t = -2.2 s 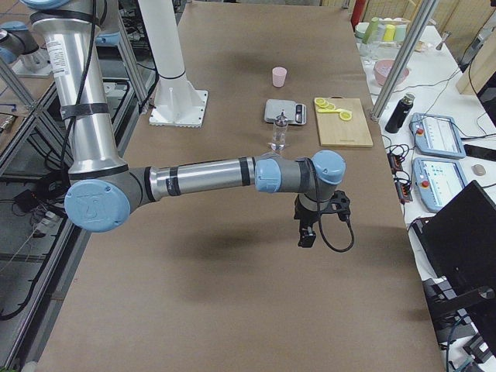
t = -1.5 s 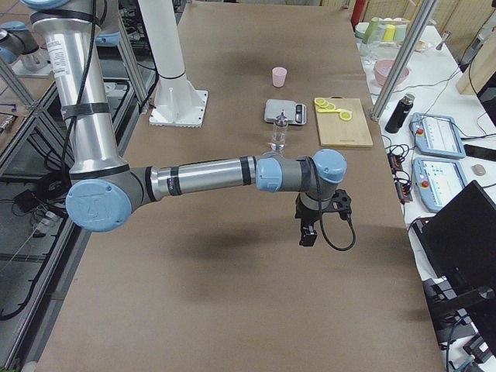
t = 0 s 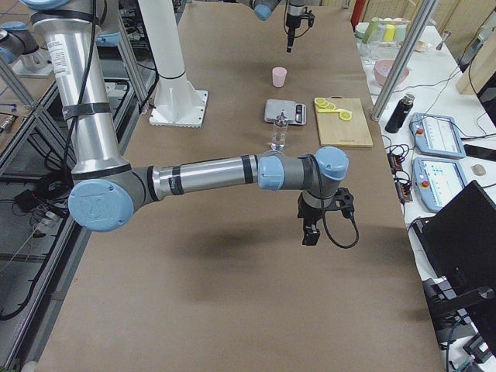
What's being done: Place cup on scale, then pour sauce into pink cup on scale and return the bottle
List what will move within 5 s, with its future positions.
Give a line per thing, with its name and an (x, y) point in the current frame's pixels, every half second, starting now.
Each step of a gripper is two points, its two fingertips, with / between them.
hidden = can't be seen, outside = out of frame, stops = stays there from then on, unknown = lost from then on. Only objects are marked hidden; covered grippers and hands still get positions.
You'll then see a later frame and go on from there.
pink cup: (279, 77) (279, 77) (279, 77) (279, 77) (279, 77) (279, 77) (279, 77) (279, 79) (280, 84) (281, 89) (282, 94)
robot's left gripper: (288, 47)/(287, 54) (282, 57)/(282, 64) (281, 63)/(281, 69) (280, 67)/(280, 71) (278, 69)/(278, 73) (278, 71)/(278, 74) (278, 73)/(278, 74) (279, 74)/(279, 74) (283, 75)/(283, 75) (280, 80)/(280, 80) (279, 90)/(279, 90)

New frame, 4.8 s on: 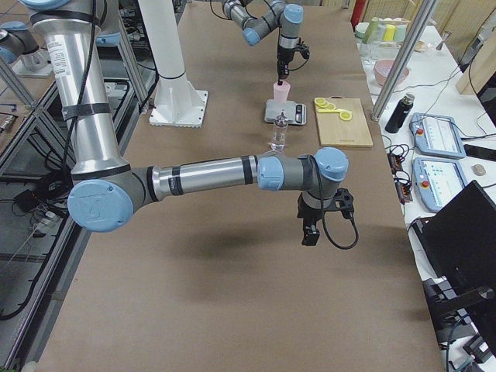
pink cup: (281, 91) (283, 96) (283, 100) (280, 103) (280, 103) (280, 103) hidden hidden hidden hidden hidden
robot's left gripper: (279, 87)/(279, 88) (280, 92)/(280, 92) (280, 96)/(280, 96) (277, 98)/(277, 99) (280, 96)/(282, 100) (281, 80)/(283, 87) (287, 55)/(288, 61) (290, 32)/(289, 37) (291, 27)/(290, 31) stops
robot's right gripper: (300, 218)/(305, 243) (300, 218)/(305, 243) (300, 219)/(304, 243) (300, 219)/(304, 244) (299, 219)/(304, 244) (301, 209)/(308, 233) (302, 182)/(311, 204) (299, 153)/(312, 173) (298, 141)/(312, 161) (306, 137)/(321, 153) (300, 122)/(313, 137)

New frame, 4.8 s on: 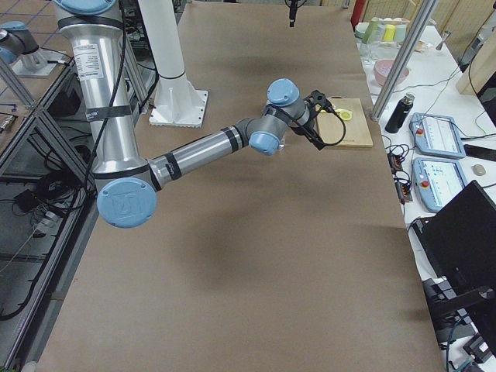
robot's right gripper: (305, 129)/(319, 145) (293, 117)/(306, 132) (279, 119)/(293, 132) (269, 124)/(282, 136) (262, 128)/(275, 139) (261, 131)/(273, 142) (260, 129)/(272, 139) (262, 130)/(274, 140) (268, 129)/(279, 140) stops

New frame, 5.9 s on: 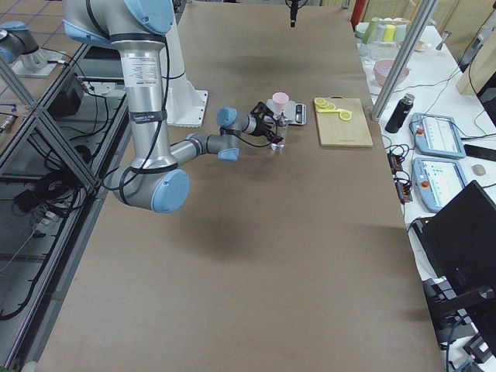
clear glass sauce bottle: (279, 134) (279, 134) (279, 134) (279, 134) (279, 134) (280, 133) (281, 132) (283, 129) (285, 127) (290, 126) (291, 120)
robot's left gripper: (292, 25)/(291, 31) (292, 25)/(291, 31) (292, 25)/(291, 31) (292, 25)/(291, 31) (292, 25)/(291, 31) (292, 25)/(291, 31) (292, 25)/(291, 31) (293, 25)/(291, 31) (293, 25)/(291, 31) (293, 22)/(290, 27) (293, 15)/(287, 21)
robot's right gripper: (272, 129)/(282, 140) (274, 132)/(285, 142) (275, 134)/(285, 145) (276, 130)/(286, 141) (276, 132)/(285, 142) (277, 133)/(286, 143) (279, 131)/(287, 139) (281, 130)/(288, 138) (284, 127)/(291, 135) (290, 128)/(298, 135) (290, 126)/(299, 129)

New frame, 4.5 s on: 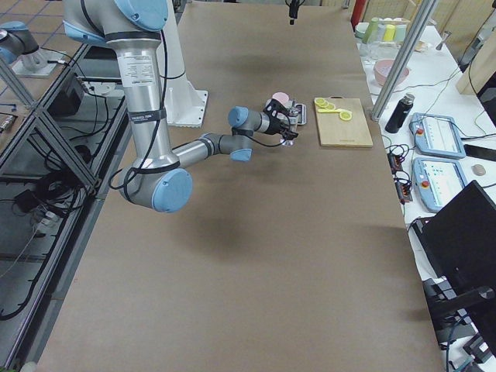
clear glass sauce bottle: (290, 126) (291, 120) (289, 115) (287, 111) (290, 112) stops
robot's left gripper: (293, 22)/(290, 27) (293, 15)/(287, 21) (292, 10)/(285, 16) stops
robot's right gripper: (290, 128)/(298, 135) (290, 126)/(299, 129) (287, 121)/(295, 122) (287, 119)/(297, 116) (292, 122)/(301, 117) (294, 121)/(303, 115) stops

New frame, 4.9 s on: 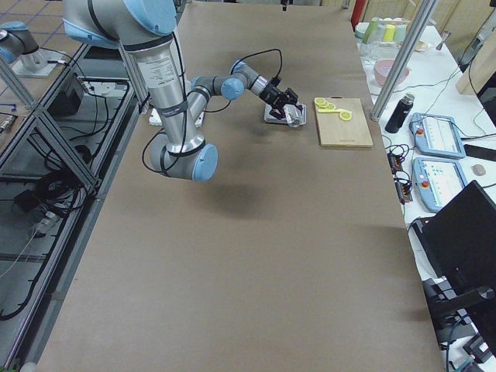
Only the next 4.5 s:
clear glass sauce bottle: (292, 112) (291, 112) (291, 112) (291, 111) (291, 108) (291, 106) (291, 103) (291, 101) stops
robot's right gripper: (294, 121)/(302, 112) (293, 121)/(302, 112) (293, 122)/(301, 111) (292, 123)/(300, 112) (292, 119)/(300, 109) (293, 113)/(301, 103) (295, 109)/(303, 98) (292, 110)/(301, 102) (290, 110)/(298, 107) (290, 110)/(298, 113)

